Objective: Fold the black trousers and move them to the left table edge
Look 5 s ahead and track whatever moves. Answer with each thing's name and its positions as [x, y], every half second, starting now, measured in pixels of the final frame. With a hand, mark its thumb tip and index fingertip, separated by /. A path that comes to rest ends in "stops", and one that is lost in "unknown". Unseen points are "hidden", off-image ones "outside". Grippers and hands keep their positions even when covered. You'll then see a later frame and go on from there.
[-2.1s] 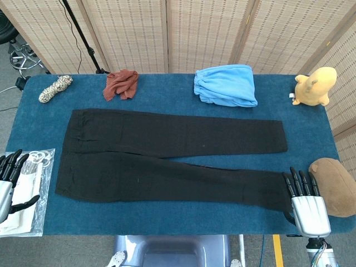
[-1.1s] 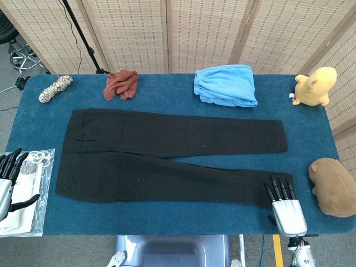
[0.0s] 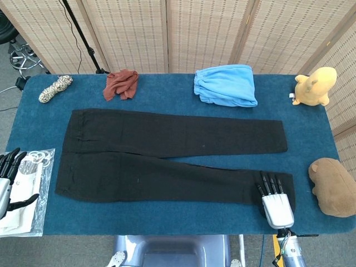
left robot hand: [38, 194]/[27, 152] [37, 194]/[24, 151] [37, 194]/[24, 152] [36, 194]/[23, 151] [40, 195]/[30, 153] [52, 198]/[55, 160] [57, 205]/[67, 170] [60, 200]/[69, 166] [65, 196]/[72, 165] [66, 195]/[74, 163] [62, 190]/[72, 162]
right robot hand: [260, 206]/[256, 184] [261, 203]/[259, 184] [261, 202]/[259, 187] [260, 200]/[258, 187] [260, 198]/[257, 187] stops

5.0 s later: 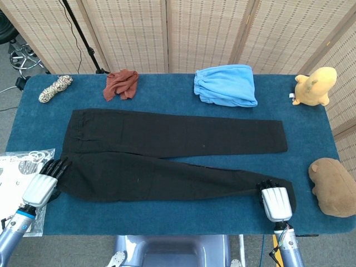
black trousers: [164, 156] [164, 156] [164, 156] [165, 154] [166, 149] [168, 145] [170, 143] [171, 140] [171, 139] [168, 136] [169, 135]
left robot hand: [62, 190]/[72, 162] [64, 189]/[74, 162] [65, 184]/[71, 166] [65, 174]/[68, 167] [67, 161]/[70, 153] [71, 149]/[74, 140] [74, 140]/[76, 131] [73, 133]/[74, 124] [74, 129]/[76, 120] [76, 123]/[78, 115] [76, 120]/[78, 111]
right robot hand: [261, 196]/[258, 185] [261, 196]/[258, 185] [261, 195]/[258, 185] [262, 190]/[260, 181] [264, 176]/[262, 167] [261, 161]/[259, 152] [259, 149]/[258, 141] [263, 141]/[263, 133] [263, 135]/[264, 127] [261, 127]/[262, 120] [262, 125]/[264, 117]

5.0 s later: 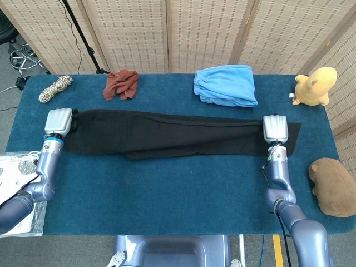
left robot hand: [76, 120]/[78, 111] [78, 120]/[80, 111] [80, 119]/[81, 111] [79, 115]/[80, 107] [78, 113]/[78, 104] [78, 118]/[78, 97] [80, 128]/[79, 92] [72, 145]/[69, 106] [63, 158]/[58, 120] [61, 161]/[57, 125] [67, 159]/[65, 125]
right robot hand: [262, 125]/[264, 117] [262, 123]/[264, 115] [261, 124]/[267, 109] [267, 128]/[275, 98] [277, 130]/[285, 93] [283, 131]/[292, 93] [283, 136]/[292, 95] [286, 154]/[292, 114] [290, 175]/[298, 137] [292, 186]/[304, 148] [294, 186]/[307, 147]

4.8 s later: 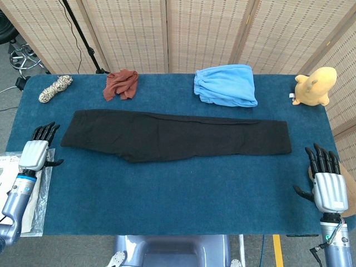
black trousers: [170, 136] [170, 136] [170, 136] [170, 136] [170, 136] [169, 137] [150, 139] [127, 145] [109, 151] [112, 152] [123, 150]
left robot hand: [63, 160]/[60, 125] [73, 156]/[72, 124] [78, 150]/[79, 128] [78, 147]/[80, 132] [77, 143]/[78, 135] [75, 141]/[76, 133] [51, 141]/[51, 133] [22, 148]/[23, 140] [1, 153]/[2, 146] [13, 146]/[14, 138] [57, 132]/[60, 124]
right robot hand: [294, 186]/[306, 147] [294, 186]/[308, 147] [294, 185]/[309, 147] [293, 185]/[309, 147] [293, 185]/[309, 147] [290, 187]/[307, 149] stops

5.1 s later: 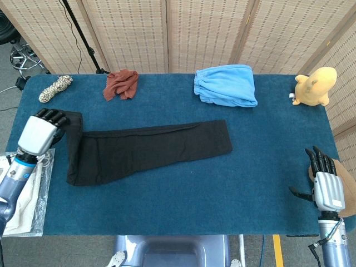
black trousers: [125, 149] [146, 147] [156, 147] [162, 147] [165, 147] stops
left robot hand: [66, 129]/[70, 121] [120, 129]/[123, 120] [156, 134]/[162, 125] [182, 134]/[189, 126] [194, 137]/[200, 129] [204, 135]/[219, 118] [170, 134]/[186, 115] [116, 154]/[132, 131] [101, 162]/[117, 142] [97, 169]/[113, 151] [110, 169]/[123, 155]
right robot hand: [289, 187]/[305, 149] [292, 186]/[310, 147] [295, 185]/[314, 146] [295, 185]/[314, 147] [296, 185]/[315, 146] [295, 185]/[314, 147] [291, 186]/[310, 148] [288, 189]/[304, 150] [286, 188]/[302, 151] [287, 188]/[303, 151] [289, 187]/[305, 150]

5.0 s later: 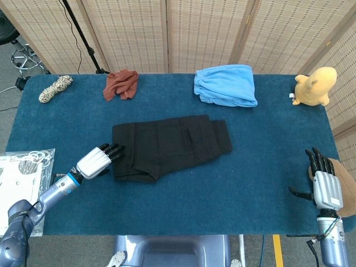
black trousers: [166, 147] [166, 147] [167, 147] [166, 147] [155, 148] [142, 150] [144, 150] [150, 150] [155, 149] stops
left robot hand: [110, 169]/[123, 155] [116, 166]/[128, 153] [120, 165]/[130, 155] [120, 164]/[127, 156] [105, 162]/[111, 155] [94, 161]/[99, 154] [107, 158]/[113, 150] [137, 157]/[144, 149] [159, 156]/[165, 149] [171, 157]/[177, 151] [178, 158]/[187, 150]

